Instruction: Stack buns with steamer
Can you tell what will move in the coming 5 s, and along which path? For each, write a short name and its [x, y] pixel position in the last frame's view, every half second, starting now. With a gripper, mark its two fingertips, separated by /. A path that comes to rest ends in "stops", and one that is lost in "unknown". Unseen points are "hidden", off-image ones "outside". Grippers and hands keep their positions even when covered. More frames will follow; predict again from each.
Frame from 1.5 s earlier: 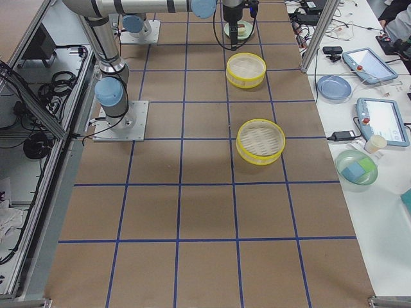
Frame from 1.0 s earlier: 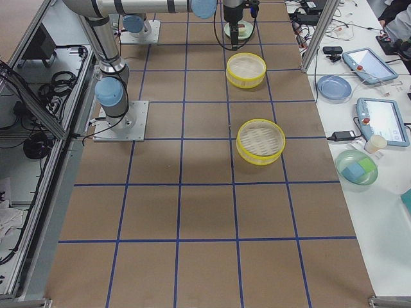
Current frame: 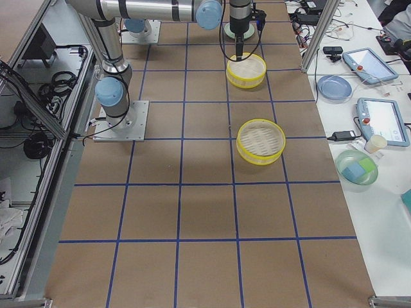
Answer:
yellow steamer tray: [260, 142] [260, 142] [260, 142] [260, 142] [260, 142] [260, 141] [259, 138] [258, 135] [261, 103] [260, 78] [256, 67]
white bun: hidden hidden hidden [243, 30] [247, 28] [247, 34] [245, 47] [244, 56] hidden hidden hidden
robot's left gripper: [235, 10]/[237, 17] [236, 26]/[237, 31] [236, 33]/[237, 37] [239, 33]/[239, 34] [243, 28]/[244, 29] [246, 34]/[247, 35] [244, 50]/[244, 50] [239, 59]/[239, 60] [240, 52]/[242, 57] [244, 30]/[248, 36] [243, 14]/[245, 22]
robot's right gripper: [239, 48]/[239, 61] [253, 87]/[253, 101] [265, 131]/[266, 147] [262, 148]/[263, 164] [259, 154]/[260, 168] [259, 159]/[259, 165] [259, 161]/[259, 162] [261, 148]/[261, 149] [266, 120]/[266, 122] [261, 80]/[261, 81] [253, 69]/[253, 70]

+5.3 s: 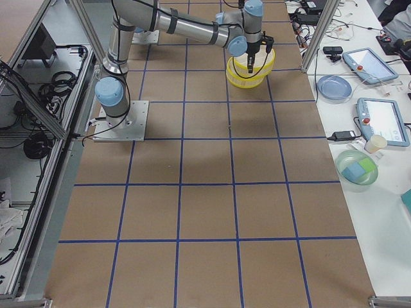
robot's left gripper: [240, 15]/[240, 23] [237, 23]/[237, 30] [236, 29]/[236, 35] [237, 31]/[237, 32] [241, 25]/[242, 26] [246, 18]/[246, 19] [247, 15]/[247, 15] [246, 13]/[246, 13] [246, 12]/[246, 13] [247, 22]/[247, 22] [247, 39]/[247, 39]
robot's right gripper: [251, 72]/[251, 73] [247, 72]/[247, 73] [245, 71]/[245, 72] [245, 72]/[244, 73] [244, 73]/[244, 74] [245, 72]/[245, 73] [245, 74]/[245, 75] [244, 74]/[244, 76] [247, 66]/[245, 74] [241, 47]/[238, 58] [227, 42]/[225, 53]

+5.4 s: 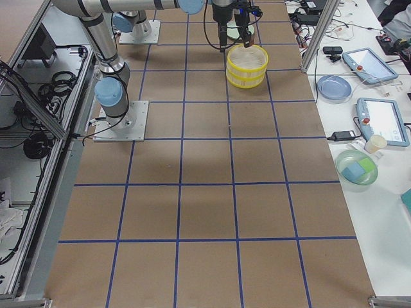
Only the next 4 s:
brown bun: [249, 42] [262, 57] stops
robot's left gripper: [246, 49]/[247, 50] [243, 46]/[249, 50] [243, 23]/[249, 29] outside/[245, 5] outside outside outside stops
robot's right gripper: [223, 40]/[225, 52] [229, 36]/[232, 47] [229, 32]/[232, 45] [230, 33]/[233, 46] [229, 34]/[232, 47] [229, 36]/[232, 48] [230, 37]/[233, 49] stops

